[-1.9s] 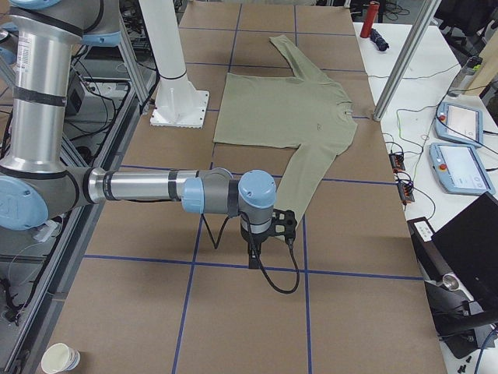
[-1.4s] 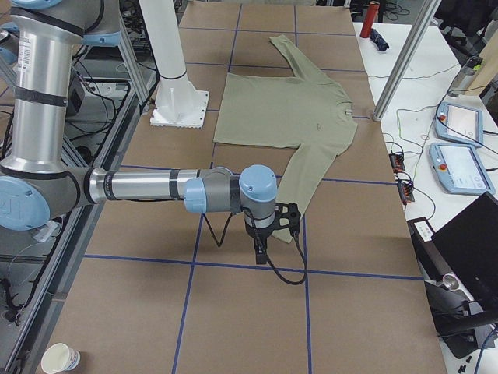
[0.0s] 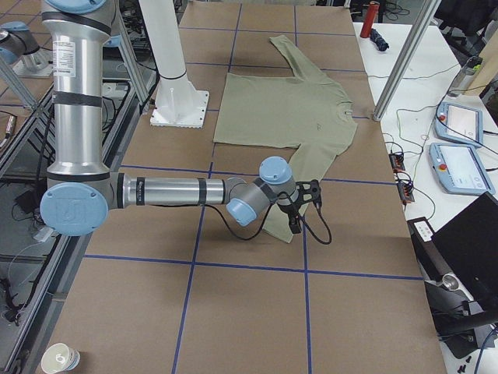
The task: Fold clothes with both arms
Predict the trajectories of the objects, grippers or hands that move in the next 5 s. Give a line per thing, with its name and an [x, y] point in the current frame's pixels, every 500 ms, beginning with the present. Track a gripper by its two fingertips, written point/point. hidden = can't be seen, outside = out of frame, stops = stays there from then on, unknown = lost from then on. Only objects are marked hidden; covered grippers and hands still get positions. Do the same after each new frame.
olive green long-sleeve shirt: [289, 121] [289, 121] [289, 121] [289, 121] [289, 121] [289, 121] [289, 120] [289, 119] [289, 117] [289, 114] [287, 111]
robot's right gripper: [296, 207]/[299, 230] [298, 222]/[300, 242] [292, 228]/[293, 246] [287, 228]/[288, 246] [286, 229]/[287, 246] [287, 230]/[288, 244] [291, 230]/[291, 231] [297, 208]/[297, 209] [306, 156]/[306, 157] [313, 108]/[313, 109] [321, 71]/[321, 71]

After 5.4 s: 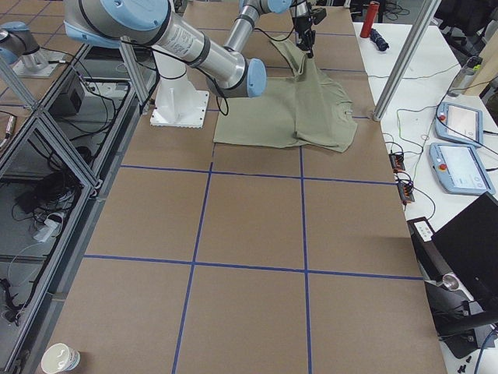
robot's left gripper: outside outside outside outside outside outside [289, 12]/[281, 20] [282, 24]/[274, 32] [278, 30]/[270, 38] [276, 34]/[267, 41] [274, 36]/[268, 42]
robot's right gripper: [311, 58]/[311, 59] [303, 60]/[303, 60] [304, 62]/[304, 62] [307, 58]/[305, 62] [315, 47]/[309, 56] [330, 53]/[326, 63] [329, 88]/[333, 101] [310, 123]/[317, 140] [300, 131]/[306, 148] stops

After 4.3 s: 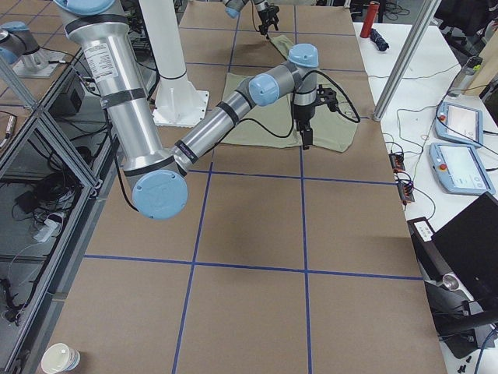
robot's left gripper: [277, 32]/[268, 40] [275, 35]/[267, 42] [274, 37]/[268, 42] [273, 38]/[270, 41] [276, 40]/[276, 40] [298, 37]/[298, 37] [319, 41]/[319, 41] [315, 74]/[315, 74] [295, 105]/[295, 105] [284, 116]/[283, 116] [287, 108]/[278, 114]
robot's right gripper: [299, 132]/[306, 149] [300, 133]/[306, 150] [300, 133]/[306, 150] [300, 133]/[306, 150] [301, 135]/[307, 152] [305, 153]/[314, 171] [303, 166]/[312, 187] [304, 172]/[312, 194] [305, 174]/[312, 196] [306, 175]/[312, 197] [307, 171]/[314, 192]

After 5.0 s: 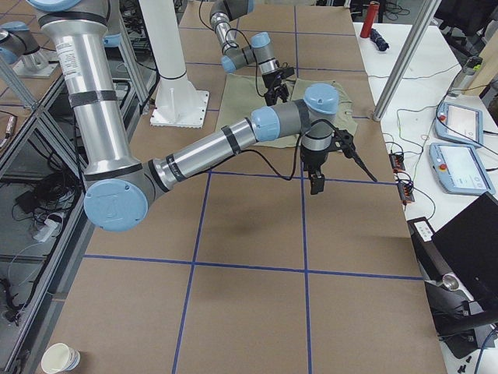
robot's left gripper: [287, 109]/[278, 115] [302, 83]/[292, 91] [312, 49]/[300, 57] [316, 34]/[304, 42] stops
robot's right gripper: [307, 171]/[314, 193] [308, 157]/[316, 177] [306, 126]/[311, 142] [300, 106]/[301, 118] [298, 105]/[297, 114] [295, 113]/[295, 119] [293, 118]/[293, 123] [292, 121]/[292, 124] [293, 122]/[293, 123] [293, 121]/[293, 121] [295, 126]/[295, 126]

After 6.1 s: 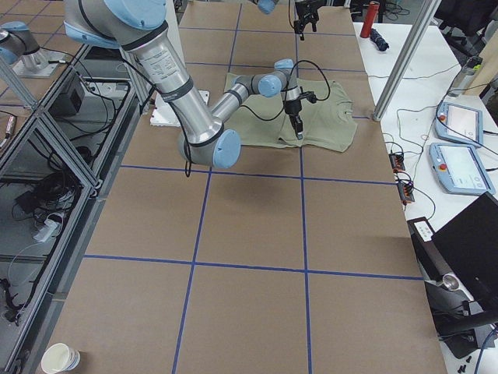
robot's left gripper: [314, 34]/[303, 41] [312, 36]/[301, 44] [290, 39]/[283, 45] [269, 48]/[265, 53] [251, 62]/[250, 66] [239, 68]/[239, 72] [233, 71]/[232, 75] [230, 73]/[230, 77] stops
robot's right gripper: [299, 138]/[300, 140] [295, 121]/[297, 131] [272, 111]/[270, 125] [249, 100]/[243, 116] [239, 104]/[232, 121] stops

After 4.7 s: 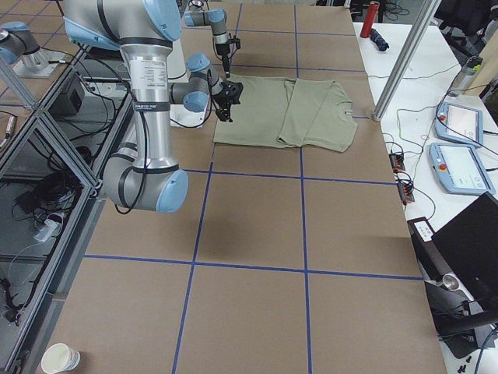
robot's left gripper: [229, 75]/[229, 79] [229, 77]/[228, 78] [229, 76]/[229, 76] [231, 73]/[231, 73] [235, 70]/[235, 71] [235, 69]/[235, 69] stops
robot's right gripper: [239, 105]/[232, 122] [239, 105]/[232, 122] [239, 112]/[231, 128] [234, 116]/[224, 131] [226, 126]/[216, 140] [219, 131]/[211, 143] [215, 133]/[209, 142] [216, 134]/[210, 144] [219, 136]/[214, 145] [219, 134]/[215, 143] [220, 136]/[219, 139]

